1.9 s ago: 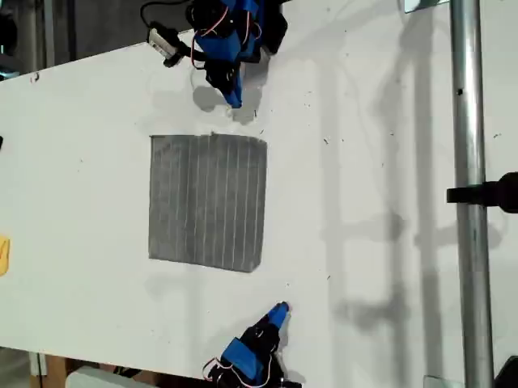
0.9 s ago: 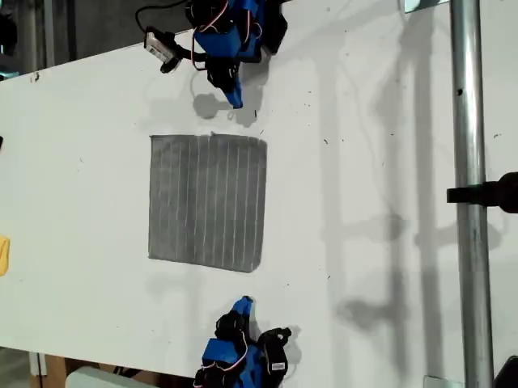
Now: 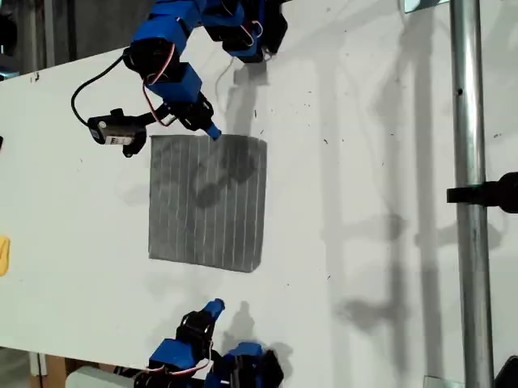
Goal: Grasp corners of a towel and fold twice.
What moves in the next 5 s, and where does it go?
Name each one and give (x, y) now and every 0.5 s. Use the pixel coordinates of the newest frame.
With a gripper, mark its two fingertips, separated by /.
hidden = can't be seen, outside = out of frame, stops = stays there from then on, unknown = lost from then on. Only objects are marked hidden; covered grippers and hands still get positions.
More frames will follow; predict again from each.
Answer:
gray striped towel: (207, 202) (207, 202) (207, 202) (207, 202) (207, 200) (207, 200) (207, 200) (205, 200) (213, 200) (223, 205) (220, 206)
robot's left gripper: (219, 301)/(219, 301) (225, 296)/(234, 279) (227, 297)/(238, 279) (228, 297)/(239, 280) (229, 299)/(239, 282) (227, 290)/(238, 271) (240, 260)/(251, 243) (238, 261)/(244, 250) (243, 258)/(243, 257) (253, 277)/(254, 276) (212, 264)/(213, 263)
robot's right gripper: (214, 137)/(214, 137) (218, 135)/(198, 116) (236, 140)/(215, 118) (241, 140)/(222, 120) (242, 142)/(238, 137) (245, 146)/(245, 145) (247, 147)/(246, 147) (248, 146)/(247, 146) (249, 145)/(248, 144) (274, 149)/(274, 149) (217, 141)/(217, 140)

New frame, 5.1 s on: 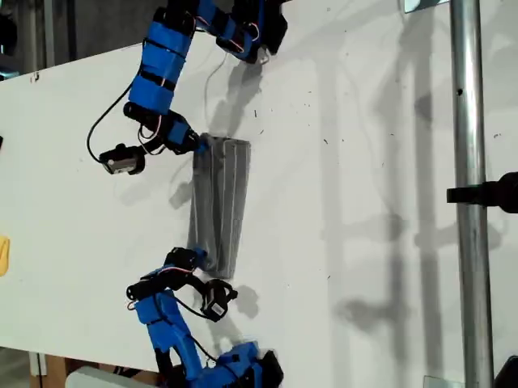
gray striped towel: (218, 206) (209, 205) (213, 204) (215, 204) (218, 204) (218, 204) (218, 204) (218, 204) (217, 208) (220, 178) (223, 148)
robot's left gripper: (202, 259)/(203, 259) (191, 258)/(192, 257) (211, 259)/(211, 258) (207, 269)/(212, 257) (197, 293)/(199, 277) (239, 302)/(240, 296) (249, 296)/(249, 294) (251, 299)/(251, 296) (254, 300)/(254, 298) stops
robot's right gripper: (204, 139)/(204, 138) (204, 141)/(203, 140) (227, 144)/(227, 143) (224, 136)/(216, 122) (205, 99)/(204, 71) (239, 92)/(248, 71) (234, 99)/(244, 64) (226, 136)/(233, 104) (220, 157)/(223, 144) (208, 126)/(208, 125) (210, 133)/(210, 132)

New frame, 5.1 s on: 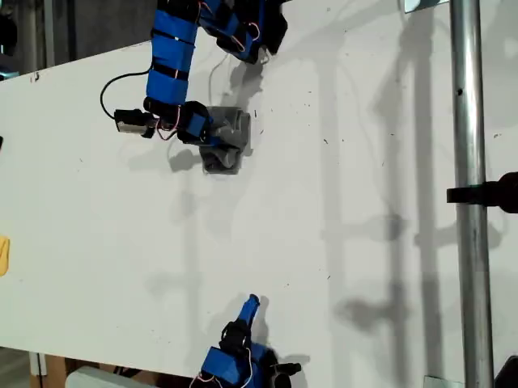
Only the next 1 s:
robot's right gripper: (214, 138)/(214, 137) (197, 173)/(198, 151) (163, 130)/(163, 130)

